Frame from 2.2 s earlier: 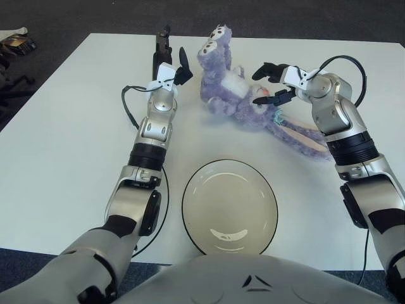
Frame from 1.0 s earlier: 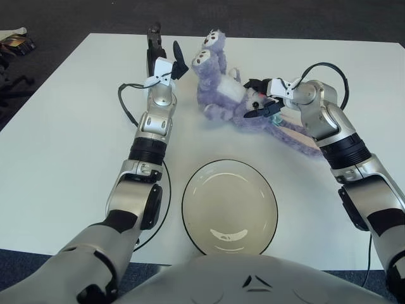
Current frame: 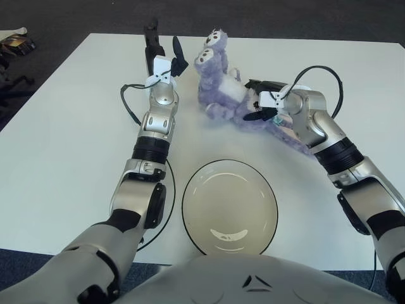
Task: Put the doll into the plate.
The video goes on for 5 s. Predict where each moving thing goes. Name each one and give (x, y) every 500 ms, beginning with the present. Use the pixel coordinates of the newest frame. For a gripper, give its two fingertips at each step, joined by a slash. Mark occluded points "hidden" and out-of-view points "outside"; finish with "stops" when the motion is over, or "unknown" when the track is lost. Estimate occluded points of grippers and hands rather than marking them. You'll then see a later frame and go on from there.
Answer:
purple plush rabbit doll: (235, 96) (239, 94) (238, 94) (238, 94) (241, 93) (245, 93) (251, 95) (258, 96) (261, 97) (263, 94) (259, 96)
left gripper: (175, 36)/(154, 18) (177, 35)/(155, 13) (177, 34)/(155, 11) (177, 34)/(155, 9) (177, 35)/(155, 10) (176, 35)/(154, 12) (174, 35)/(152, 16) (172, 37)/(150, 20) (170, 40)/(150, 22) (169, 40)/(147, 20) (173, 39)/(152, 19)
right gripper: (243, 118)/(245, 86) (245, 118)/(250, 85) (246, 117)/(250, 86) (247, 117)/(251, 87) (249, 115)/(255, 86) (253, 114)/(259, 86) (261, 116)/(264, 88) (271, 118)/(271, 88) (278, 119)/(275, 87) (283, 117)/(276, 82) (282, 120)/(272, 78)

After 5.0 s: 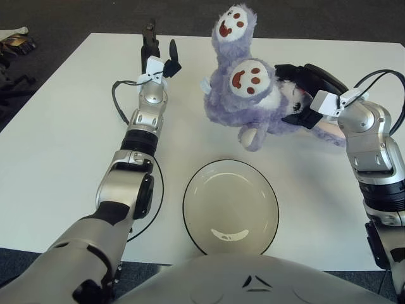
purple plush rabbit doll: (259, 96) (250, 100) (247, 105) (244, 112) (239, 125) (237, 138) (238, 146) (238, 154) (231, 166) (224, 179) (221, 183)
left gripper: (173, 39)/(152, 19) (177, 44)/(157, 22) (180, 42)/(161, 22) (183, 41)/(165, 21) (184, 41)/(166, 20) (184, 42)/(167, 21) (184, 43)/(167, 22) (185, 43)/(168, 23) (186, 42)/(170, 23) stops
right gripper: (282, 120)/(272, 78) (277, 129)/(268, 82) (274, 138)/(265, 91) (270, 148)/(262, 101) (266, 159)/(258, 113) (267, 166)/(258, 120) (269, 170)/(257, 123) (273, 169)/(254, 123) (274, 167)/(251, 122) (276, 165)/(248, 121) (277, 164)/(246, 120)

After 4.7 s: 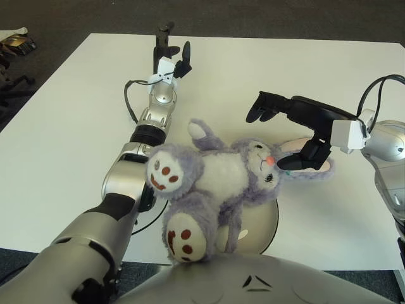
left gripper: (187, 42)/(172, 23) (187, 40)/(172, 21) (188, 39)/(172, 21) (188, 38)/(173, 21) (187, 39)/(175, 22) (186, 41)/(177, 24) (183, 45)/(177, 31) (179, 52)/(176, 42) (175, 59)/(176, 52) (170, 65)/(174, 62) (168, 74)/(171, 72)
right gripper: (277, 165)/(247, 121) (277, 163)/(246, 119) (279, 160)/(249, 115) (284, 146)/(260, 104) (285, 125)/(275, 86) (287, 104)/(291, 69) (292, 96)/(300, 65) (299, 97)/(306, 71) (307, 99)/(312, 77) (304, 107)/(308, 88) (301, 113)/(306, 94)

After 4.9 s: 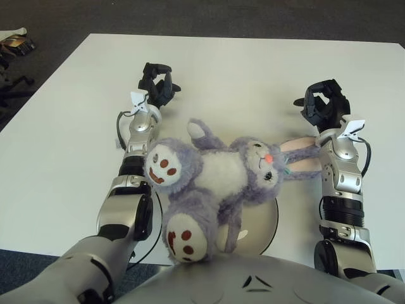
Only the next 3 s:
left gripper: (168, 72)/(171, 70) (165, 82)/(167, 80) (165, 89)/(169, 86) (166, 95)/(170, 91) stops
right gripper: (301, 113)/(306, 94) (299, 115)/(306, 96) (293, 125)/(300, 104) (288, 133)/(296, 110) (287, 135)/(294, 111) (287, 135)/(294, 112) (292, 123)/(298, 111)

